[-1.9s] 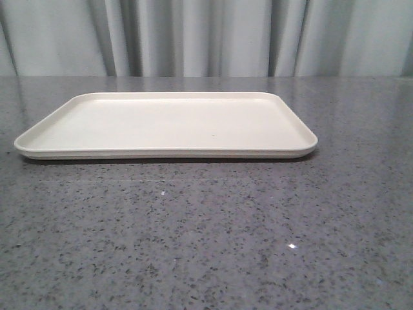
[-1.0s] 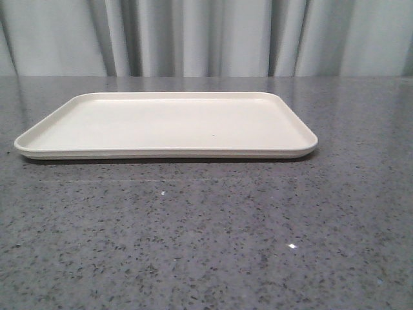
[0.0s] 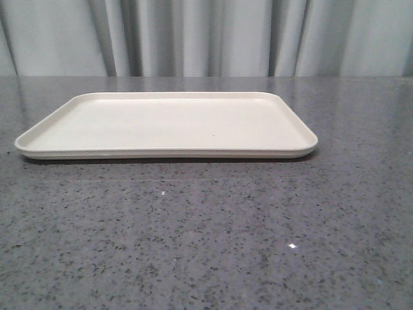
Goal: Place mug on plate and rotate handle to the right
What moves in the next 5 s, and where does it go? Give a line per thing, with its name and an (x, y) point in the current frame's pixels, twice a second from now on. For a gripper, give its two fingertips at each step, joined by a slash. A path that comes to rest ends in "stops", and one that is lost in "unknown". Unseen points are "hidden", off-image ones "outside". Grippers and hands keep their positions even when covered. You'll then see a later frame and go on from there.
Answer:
white smiley mug with black handle: hidden hidden hidden (13, 32) (112, 55) (160, 75) (158, 88) (157, 93) (157, 93) (157, 95) (150, 97)
left gripper: outside outside outside outside (121, 44)/(110, 48) (129, 56)/(119, 60) (128, 67)/(117, 71) (128, 71)/(117, 75) (128, 70)/(117, 74) (131, 61)/(111, 67) (136, 26)/(114, 32)

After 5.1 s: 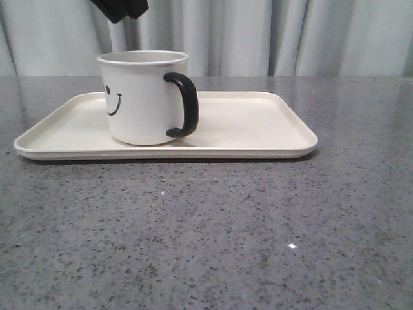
right gripper: outside outside outside outside outside outside (177, 0)/(214, 25) (156, 20)/(196, 50) (158, 36)/(197, 64) (160, 56)/(198, 82) (163, 63)/(194, 85)

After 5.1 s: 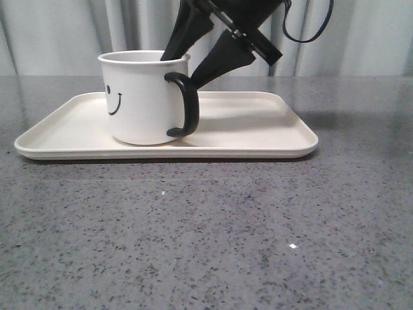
white smiley mug with black handle: (148, 98) (150, 79) (166, 35) (193, 16) (194, 56) (185, 73) (184, 87) (184, 90) stops
right gripper: (163, 63)/(192, 85) (180, 52)/(189, 62) (181, 31)/(190, 42) outside (201, 26)/(207, 28) (191, 43)/(198, 46) (191, 57)/(197, 60) (191, 61)/(197, 63) (190, 62)/(198, 64) (185, 46)/(197, 47) (183, 17)/(195, 17)

